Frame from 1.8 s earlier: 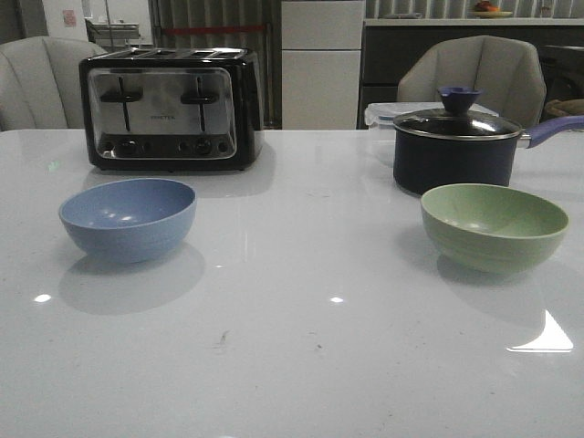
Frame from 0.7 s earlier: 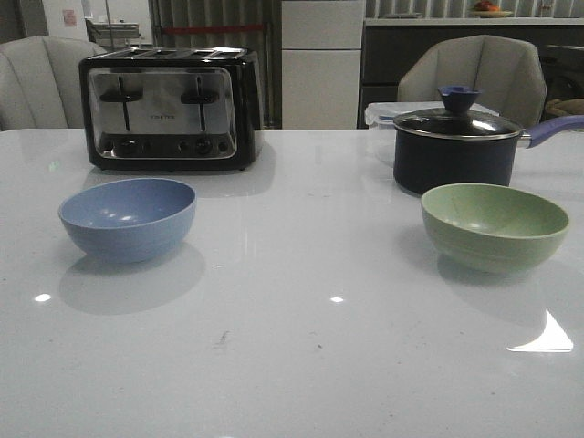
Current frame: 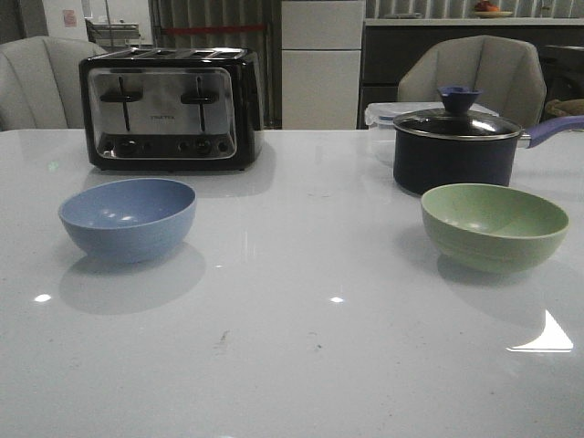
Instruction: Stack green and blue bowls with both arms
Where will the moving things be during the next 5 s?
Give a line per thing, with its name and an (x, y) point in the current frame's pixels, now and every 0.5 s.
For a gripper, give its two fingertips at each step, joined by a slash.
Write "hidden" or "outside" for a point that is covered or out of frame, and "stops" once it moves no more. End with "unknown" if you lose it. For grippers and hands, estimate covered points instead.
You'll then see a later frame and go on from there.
green bowl: (495, 228) (495, 228) (495, 228) (495, 228) (495, 228) (495, 228) (497, 209) (473, 184) (331, 248) (301, 286) (298, 300)
robot's right gripper: outside outside outside outside outside (541, 224)/outside (549, 243)/(571, 248) (517, 186)/(535, 189) (361, 241)/(377, 236) (338, 282)/(353, 275) (323, 257)/(351, 246)

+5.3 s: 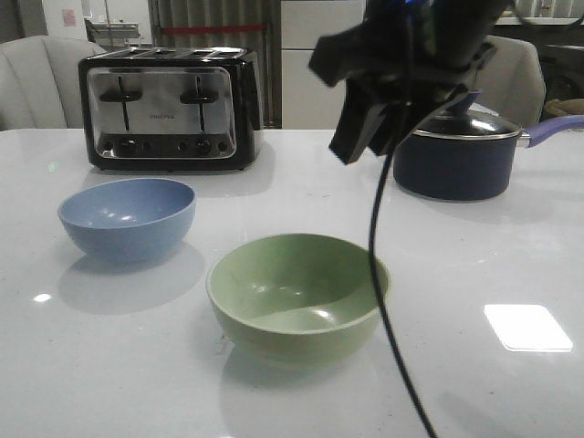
blue bowl: (128, 220) (128, 220) (128, 220) (128, 220) (128, 220) (127, 219) (162, 206) (222, 183) (266, 190) (285, 241) (297, 272)
robot's left gripper: outside outside outside outside (33, 204)/(91, 203) (71, 220)/(95, 220) (60, 174)/(72, 174) (122, 101)/(134, 102) (217, 181)/(229, 183) (238, 239)/(250, 241) (232, 228)/(276, 233)
robot's right gripper: (338, 164)/(368, 155) (495, 94)/(529, 84) outside stops

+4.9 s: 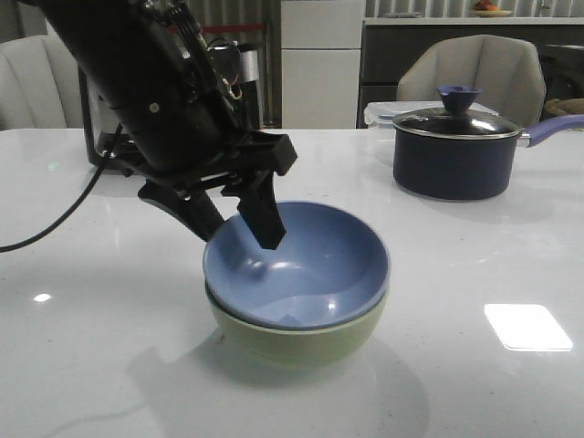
robot's left gripper: (232, 248)/(275, 254) (166, 87)/(212, 91) outside outside outside outside outside outside outside stops

